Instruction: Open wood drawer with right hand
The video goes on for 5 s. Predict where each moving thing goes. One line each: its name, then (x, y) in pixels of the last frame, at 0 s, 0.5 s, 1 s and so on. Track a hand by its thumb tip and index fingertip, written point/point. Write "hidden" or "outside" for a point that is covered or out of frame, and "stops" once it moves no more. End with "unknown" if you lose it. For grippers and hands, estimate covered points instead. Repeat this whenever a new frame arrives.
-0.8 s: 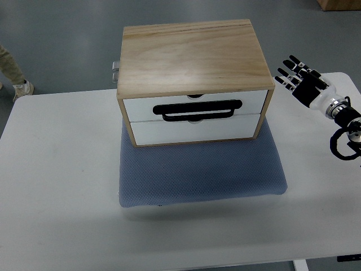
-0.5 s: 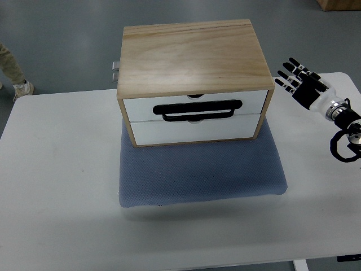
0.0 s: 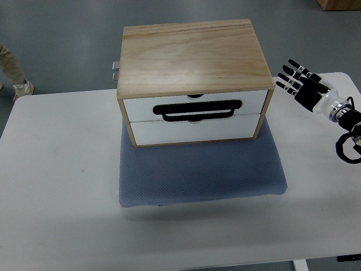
white-fronted wooden drawer with black handle: (195, 106) (195, 106) (195, 106) (195, 106) (195, 106) (195, 106) (195, 106) (195, 106) (195, 108) (195, 111) (196, 115)
black and white robot hand: (284, 67)/(276, 83) (296, 75)/(295, 80) (308, 82)/(313, 77) (333, 74)/(338, 60) (330, 62)/(318, 39) (262, 103)/(231, 70) (220, 136)/(185, 99) (220, 144)/(188, 107) (223, 150)/(190, 114) (222, 157)/(188, 121) (225, 166)/(189, 129)

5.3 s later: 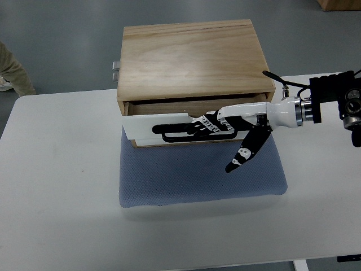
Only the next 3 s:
black and white robot hand: (227, 171)/(190, 134) (235, 180)/(195, 143) (241, 174)/(199, 136) (257, 119)/(225, 83) (284, 49)/(274, 28) (291, 40)/(287, 45) (285, 53)/(277, 70)

